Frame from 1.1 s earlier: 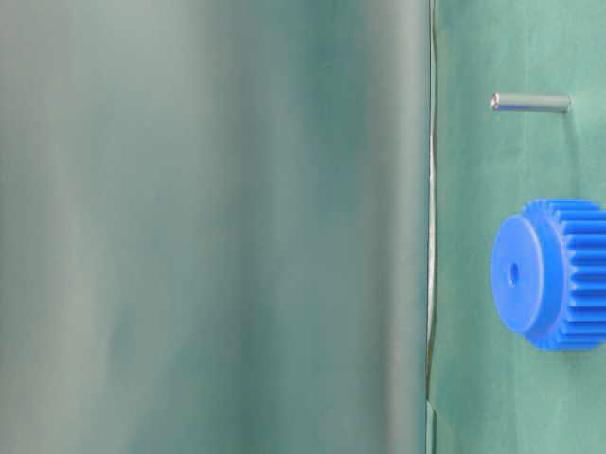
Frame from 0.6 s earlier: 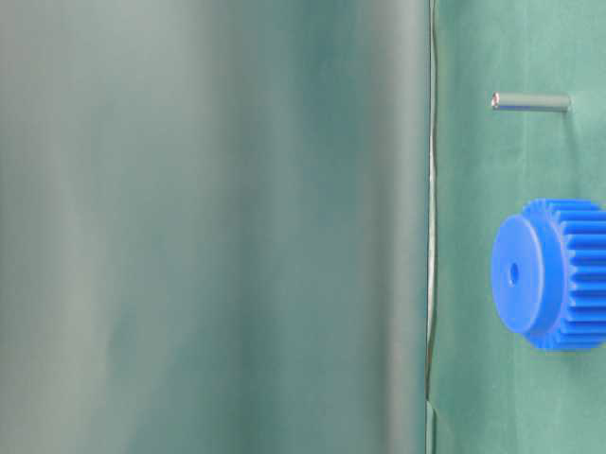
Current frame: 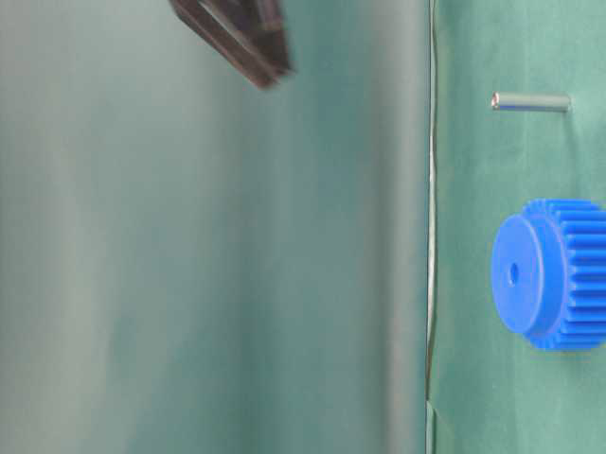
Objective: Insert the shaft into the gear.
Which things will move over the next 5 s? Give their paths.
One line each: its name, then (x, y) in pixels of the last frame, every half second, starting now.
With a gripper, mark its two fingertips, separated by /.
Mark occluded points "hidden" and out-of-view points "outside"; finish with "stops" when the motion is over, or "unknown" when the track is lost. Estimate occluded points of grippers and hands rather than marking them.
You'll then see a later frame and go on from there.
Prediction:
silver metal shaft: (531, 101) (531, 101) (531, 101) (530, 101) (504, 110) (443, 131) (382, 153) (403, 188) (441, 227) (480, 265) (517, 273)
black robot gripper: (288, 72)/(269, 86) (470, 107)/(434, 113) (522, 106)/(487, 112) (516, 109)/(494, 114) (486, 119)/(474, 123) (424, 141)/(414, 145) (362, 163)/(355, 167) (382, 199)/(375, 201) (420, 237)/(413, 238) (459, 275)/(451, 275) (495, 284)/(487, 283)

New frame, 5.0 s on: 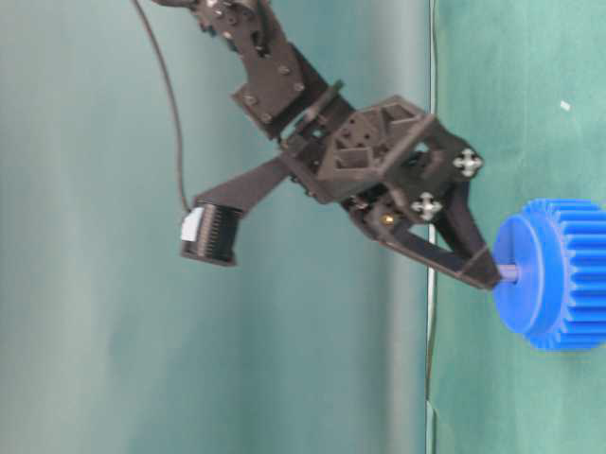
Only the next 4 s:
silver metal shaft: (517, 273) (535, 274) (537, 274) hidden (537, 274) stops
black robot gripper: (495, 284)/(487, 283) (513, 285)/(505, 283) (522, 286)/(496, 279) (467, 290)/(438, 280) (345, 270)/(340, 265) (273, 197)/(276, 190) (212, 80)/(221, 71) (185, 17)/(193, 12) (196, 20)/(203, 15)

